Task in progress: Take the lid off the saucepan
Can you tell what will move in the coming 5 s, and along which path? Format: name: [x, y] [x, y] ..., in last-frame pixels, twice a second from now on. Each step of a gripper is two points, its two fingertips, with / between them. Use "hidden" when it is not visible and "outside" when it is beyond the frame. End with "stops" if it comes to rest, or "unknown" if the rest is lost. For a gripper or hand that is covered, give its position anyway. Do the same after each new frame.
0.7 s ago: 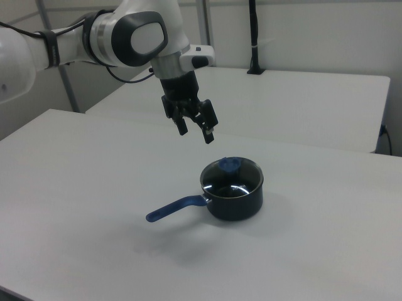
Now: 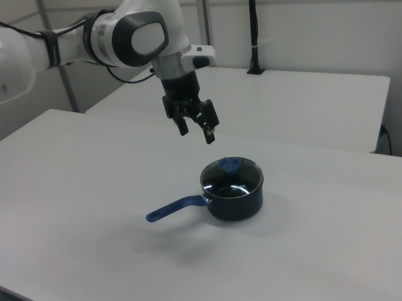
glass lid with blue knob: [232, 177] [232, 177] [232, 177] [230, 177] [227, 176] [246, 198] [266, 221] [280, 238] [280, 244] [280, 250] [280, 255]
robot gripper: [185, 134]/[209, 143] [196, 146]/[222, 153] [208, 158]/[235, 163] [214, 165]/[240, 169] [217, 168]/[239, 171] [237, 190]/[260, 192] [257, 213]/[282, 215] [268, 225]/[294, 226] [256, 211]/[284, 214] [244, 198]/[274, 202] [236, 188]/[267, 193]

